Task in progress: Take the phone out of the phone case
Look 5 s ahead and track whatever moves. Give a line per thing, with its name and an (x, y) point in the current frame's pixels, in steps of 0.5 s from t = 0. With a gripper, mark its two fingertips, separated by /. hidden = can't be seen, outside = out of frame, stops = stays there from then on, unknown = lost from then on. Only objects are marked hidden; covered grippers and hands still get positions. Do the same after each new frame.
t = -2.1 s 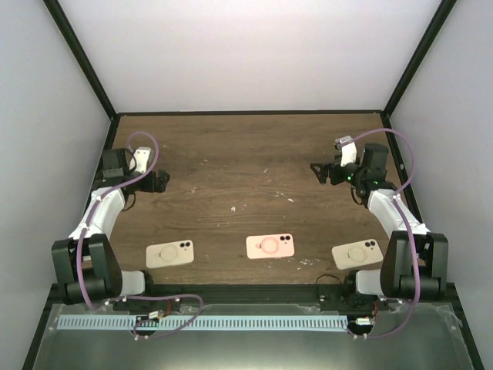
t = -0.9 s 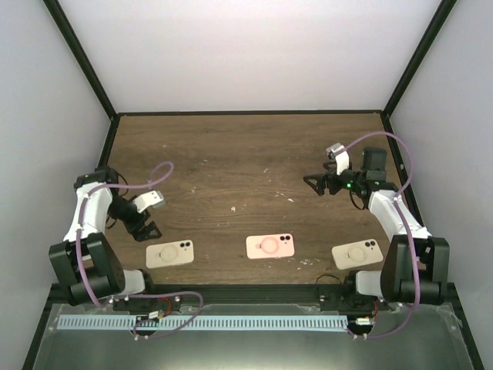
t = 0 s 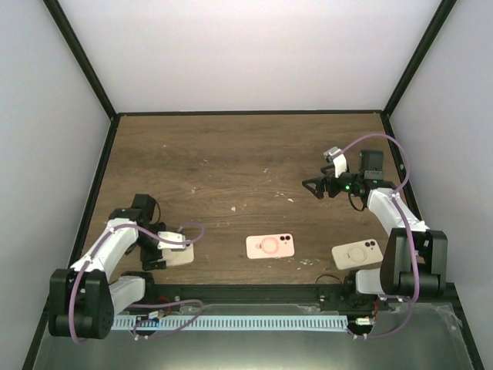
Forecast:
cream phone case: (169, 254) (170, 253) (182, 235) (208, 212) (222, 215) (231, 224) (234, 228) (235, 221) (234, 209) (237, 212) (240, 207)
phone with black screen: (169, 254) (170, 253) (182, 235) (208, 212) (222, 215) (231, 224) (234, 228) (235, 221) (234, 210) (237, 212) (240, 207)
robot's left gripper: (164, 240)/(164, 268) (168, 241)/(167, 265) (178, 227)/(180, 248) (202, 201)/(206, 222) (224, 209)/(223, 229) (231, 219)/(228, 240) (234, 222)/(231, 242) (222, 203)/(223, 230) (217, 209)/(219, 234) (223, 221)/(223, 229) (224, 217)/(224, 219)
robot's right gripper: (304, 183)/(322, 170) (304, 182)/(322, 170) (305, 176)/(322, 161) (286, 166)/(296, 137) (269, 199)/(262, 170) (257, 214)/(246, 200) (250, 213)/(247, 210) (255, 215)/(253, 212) (260, 204)/(259, 201) (258, 217)/(258, 214) (262, 195)/(262, 175)

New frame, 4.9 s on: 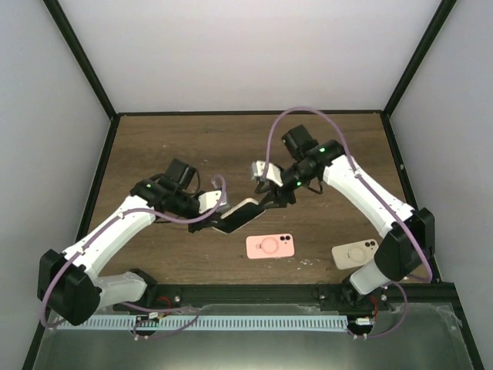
cream phone case: (239, 216) (242, 183) (241, 173) (240, 179) (238, 185) (237, 187) (237, 187) (237, 189) (237, 185) stops
phone with black screen: (239, 216) (242, 183) (241, 173) (240, 179) (238, 185) (237, 187) (237, 187) (237, 189) (237, 185) stops
robot's left gripper: (224, 221)/(225, 223) (230, 195)/(230, 196) (226, 177)/(226, 177) (225, 185)/(225, 186) (228, 198)/(227, 199) (227, 200)/(227, 201) (227, 200)/(227, 201) (217, 195)/(217, 205) (216, 202)/(216, 209) (217, 198)/(217, 204) (210, 191)/(215, 196)
robot's right gripper: (259, 207)/(257, 193) (265, 162)/(268, 144) (253, 157)/(251, 144) (249, 155)/(249, 147) (243, 166)/(242, 162) (242, 171)/(242, 169) stops

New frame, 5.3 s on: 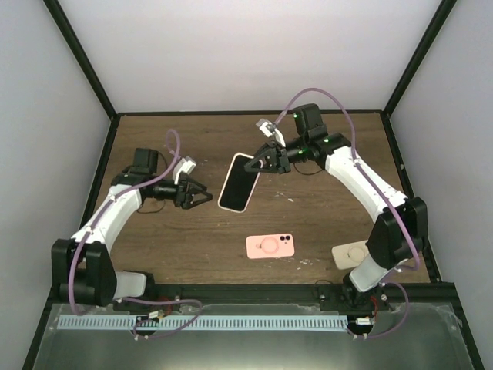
robot's left gripper: (207, 189)/(212, 198) (218, 195)/(218, 204) (222, 195)/(223, 197) (223, 195)/(223, 196) (221, 193)/(221, 198) (211, 193)/(212, 200) (217, 195)/(219, 202) (213, 191)/(215, 196) (211, 193)/(212, 202) (216, 197)/(215, 206) (217, 195)/(217, 201)

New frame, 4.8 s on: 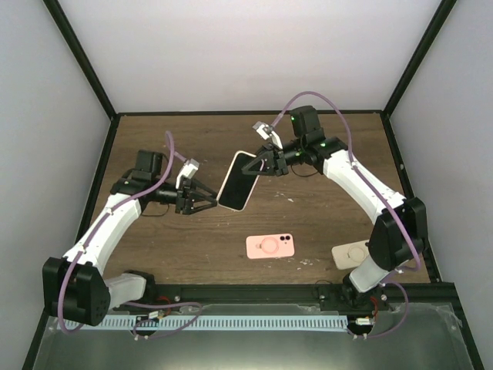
cream phone case: (239, 181) (238, 181) (234, 186) (229, 188) (224, 180) (214, 170) (204, 166) (202, 168) stops
phone with black screen: (239, 181) (238, 182) (234, 188) (230, 189) (225, 181) (215, 169) (205, 163) (202, 165) stops
robot's left gripper: (217, 196)/(217, 203) (220, 195)/(221, 200) (225, 196)/(225, 199) (225, 196)/(225, 198) (220, 189)/(220, 189) (212, 180)/(212, 180) (200, 173)/(200, 172) stops
robot's right gripper: (243, 171)/(242, 170) (242, 171)/(241, 170) (237, 179)/(236, 178) (233, 182)/(232, 181) (228, 171)/(225, 168) (230, 152)/(233, 140) (216, 169)/(223, 148) (202, 181)/(206, 159) (206, 183)/(210, 164) (206, 175)/(209, 161) (207, 171)/(208, 167)

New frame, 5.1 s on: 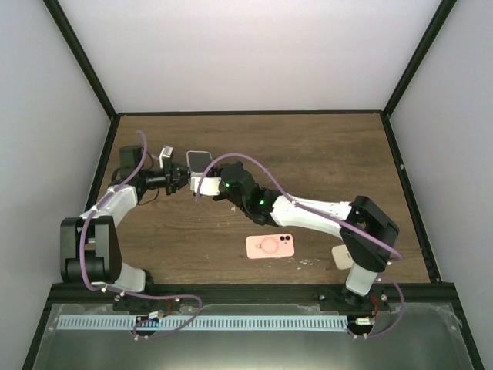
cream phone case: (200, 170) (195, 169) (186, 165) (178, 153) (178, 157) (180, 161) stops
phone with black screen: (200, 168) (195, 170) (182, 176) (192, 169) (196, 167) (195, 168) (195, 166) (195, 160) (193, 154) (191, 156) (184, 159)
robot's left gripper: (198, 174)/(198, 172) (191, 174)/(191, 172) (183, 171)/(183, 170) (173, 157)/(174, 156) (172, 166)/(173, 166) (176, 166)/(178, 165) (162, 168)/(179, 159) (153, 153)/(165, 143) (180, 164)/(182, 154) (184, 160)/(184, 157) (181, 160)/(181, 160)
robot's right gripper: (207, 169)/(207, 168) (203, 174)/(203, 172) (188, 180)/(188, 178) (198, 172)/(198, 170) (203, 170)/(203, 168) (202, 171)/(202, 169) (200, 170)/(200, 168) (200, 167)/(200, 166) (199, 166)/(199, 164) (196, 168)/(196, 167) (198, 179)/(197, 162)

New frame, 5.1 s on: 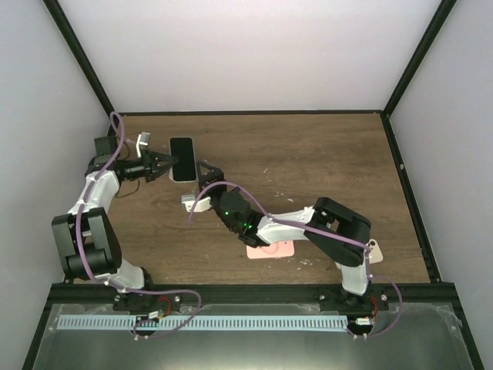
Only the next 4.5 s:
phone with black screen: (183, 160) (173, 189) (174, 197) (176, 200) stops
phone in pink case: (270, 246) (270, 246) (270, 246) (270, 246) (270, 246) (270, 246) (270, 246) (270, 246) (270, 247) (263, 239)
robot's left gripper: (177, 160)/(177, 160) (167, 187)/(167, 187) (167, 201)/(167, 200) (167, 203)/(169, 201) (170, 204)/(173, 201) (159, 204)/(174, 194) (163, 179)/(183, 181) (167, 162)/(189, 167) (167, 158)/(190, 165) (171, 167)/(191, 181)
robot's right gripper: (199, 182)/(198, 163) (216, 199)/(215, 172) (223, 201)/(224, 174) (224, 202)/(225, 174) (225, 202)/(226, 175) (231, 214)/(233, 185) (250, 240)/(250, 211) (266, 261)/(265, 232) (267, 259)/(267, 235) (260, 249)/(261, 228)

